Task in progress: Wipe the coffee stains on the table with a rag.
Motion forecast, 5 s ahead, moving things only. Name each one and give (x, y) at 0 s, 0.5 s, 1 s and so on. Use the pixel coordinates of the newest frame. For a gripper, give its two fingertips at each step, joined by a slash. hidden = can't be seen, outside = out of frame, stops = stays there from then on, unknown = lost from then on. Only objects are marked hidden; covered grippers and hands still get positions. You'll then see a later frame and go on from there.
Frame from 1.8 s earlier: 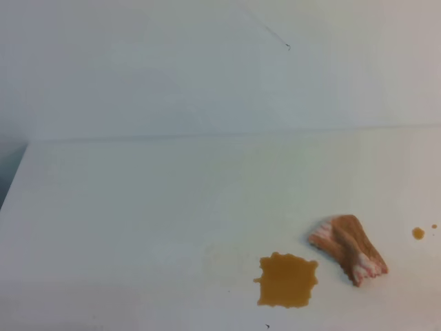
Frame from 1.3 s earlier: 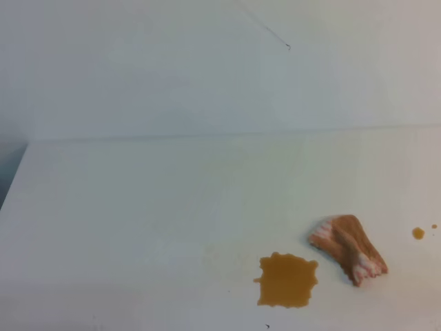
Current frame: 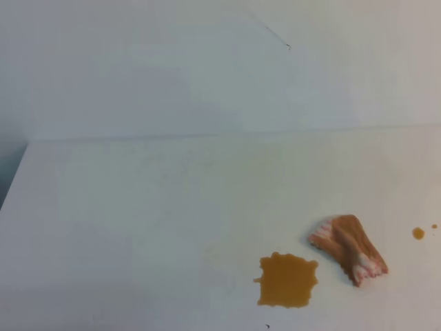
stained pink rag: (349, 248) (349, 248) (349, 248) (349, 248) (326, 254) (287, 265) (274, 278) (309, 279) (362, 256) (414, 233) (402, 238)
robot's right gripper: outside outside (351, 209)/(382, 197) (342, 218)/(373, 207) (335, 219)/(360, 210) (318, 218)/(322, 216) (250, 257)/(254, 254) (310, 256)/(314, 254) (404, 197)/(409, 195) (428, 199)/(433, 197) (360, 237)/(364, 235)

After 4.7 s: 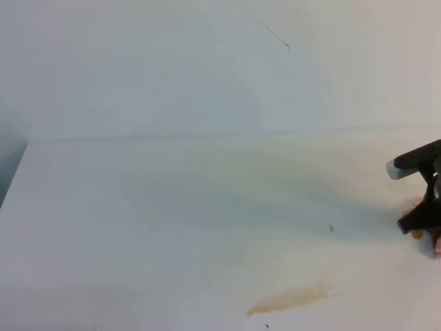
stained pink rag: (435, 223) (380, 248) (324, 272) (377, 241) (329, 234) (304, 211) (322, 233) (340, 255) stops
robot's right gripper: (416, 211)/(421, 209) (305, 262)/(309, 260) (256, 293)/(259, 290) (350, 232)/(354, 231) (327, 216)/(331, 215) (293, 197)/(297, 195) (342, 192)/(347, 192) (325, 194)/(354, 193) (406, 117)/(424, 112) outside outside

